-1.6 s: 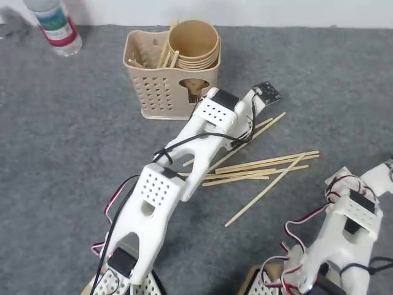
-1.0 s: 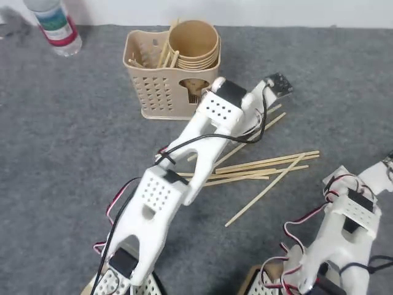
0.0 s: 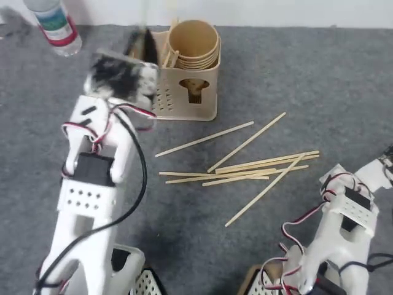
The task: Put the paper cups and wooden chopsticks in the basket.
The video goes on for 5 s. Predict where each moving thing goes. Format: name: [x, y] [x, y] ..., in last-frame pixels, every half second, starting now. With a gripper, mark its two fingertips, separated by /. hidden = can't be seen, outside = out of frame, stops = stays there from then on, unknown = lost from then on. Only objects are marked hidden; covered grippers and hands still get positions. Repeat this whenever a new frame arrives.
wooden chopstick: [144, 36] [140, 34] [151, 50] [158, 58] [158, 58] [158, 58] [158, 58] [158, 58] [158, 58] hidden [158, 57]
wooden chopstick: [204, 139] [204, 139] [204, 139] [204, 139] [204, 139] [204, 139] [204, 138] [208, 137] [226, 134] hidden hidden
left gripper: [139, 28]/[147, 28] [134, 14]/[147, 13] [131, 8]/[149, 7] [175, 78]/[191, 84] [199, 123]/[208, 137] [203, 128]/[210, 142] [208, 130]/[212, 139] [215, 132]/[217, 138] [234, 130]/[236, 135] [200, 52]/[204, 55] [128, 0]/[134, 0]

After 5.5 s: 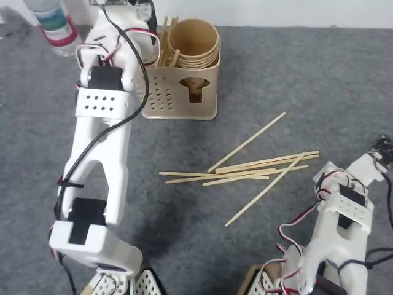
wooden chopstick: [247, 142] [247, 142] [247, 142] [247, 142] [247, 143] [258, 118] [273, 79] hidden [139, 26] [133, 29] hidden
left gripper: [136, 0]/[147, 0] [165, 52]/[175, 57] [193, 104]/[202, 114] [218, 146]/[225, 159] [226, 146]/[231, 156] [237, 127]/[241, 132] [206, 58]/[211, 61] [138, 8]/[145, 9] [135, 19]/[142, 19] [129, 17]/[142, 15] [128, 28]/[152, 26]

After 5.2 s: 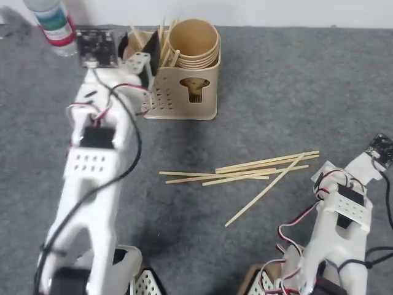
wooden chopstick: [255, 175] [255, 175] [255, 175] [255, 175] [255, 164] [257, 154] [215, 109] [162, 55] [124, 17] [147, 40] [161, 54]
wooden chopstick: [221, 176] [221, 176] [221, 176] [221, 175] [220, 169] [221, 163] [190, 119] [151, 67] [124, 28] [143, 45] [154, 55]
left gripper: [127, 32]/[157, 31] [215, 139]/[233, 154] [226, 165]/[235, 185] [232, 160]/[239, 181] [232, 161]/[236, 173] [233, 157]/[236, 165] [197, 108]/[201, 113] [151, 48]/[158, 50] [117, 1]/[126, 1] [129, 7]/[145, 7] [162, 56]/[181, 61]

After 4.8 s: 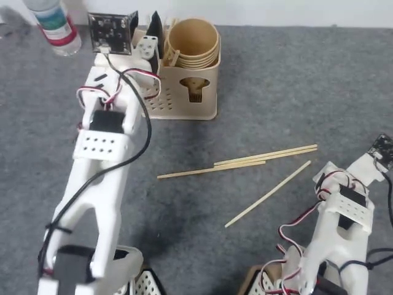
wooden chopstick: [265, 155] [265, 155] [265, 155] [265, 155] [265, 155] [276, 147] [269, 129] [191, 66] [133, 22] [152, 57] [161, 75]
wooden chopstick: [211, 170] [211, 170] [211, 170] [211, 170] [211, 170] [217, 169] [221, 170] [222, 173] stops
left gripper: [136, 10]/[156, 10] [201, 124]/[218, 136] [230, 156]/[243, 172] [237, 156]/[244, 174] [247, 154]/[252, 168] [253, 149]/[257, 159] [245, 131]/[248, 136] [179, 59]/[184, 60] [126, 5]/[136, 3] [128, 21]/[147, 19] [185, 80]/[202, 88]
right gripper: [337, 191]/[342, 196] [340, 193]/[345, 198] [356, 203]/[360, 208] [354, 202]/[359, 207] [354, 202]/[359, 207] [352, 201]/[357, 206] [351, 200]/[356, 205] [350, 199]/[355, 204] [348, 198]/[353, 203] stops

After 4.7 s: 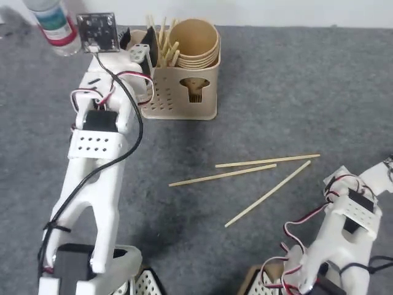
wooden chopstick: [223, 175] [223, 175] [223, 175] [227, 161] [232, 146] [236, 132] hidden [86, 15] [107, 20] [124, 40] [140, 63]
left gripper: [128, 28]/[152, 26] [222, 116]/[236, 129] [235, 162]/[243, 179] [239, 150]/[245, 163] [243, 138]/[248, 147] [247, 126]/[251, 132] [178, 40]/[184, 43] [93, 0]/[103, 0] [108, 0]/[116, 0] [100, 38]/[114, 37] [87, 86]/[109, 84]

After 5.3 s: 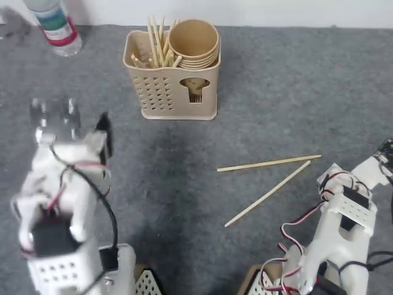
left gripper: [79, 115]/[105, 112] [89, 129]/[110, 127] [99, 144]/[116, 142] [109, 159]/[121, 157] stops

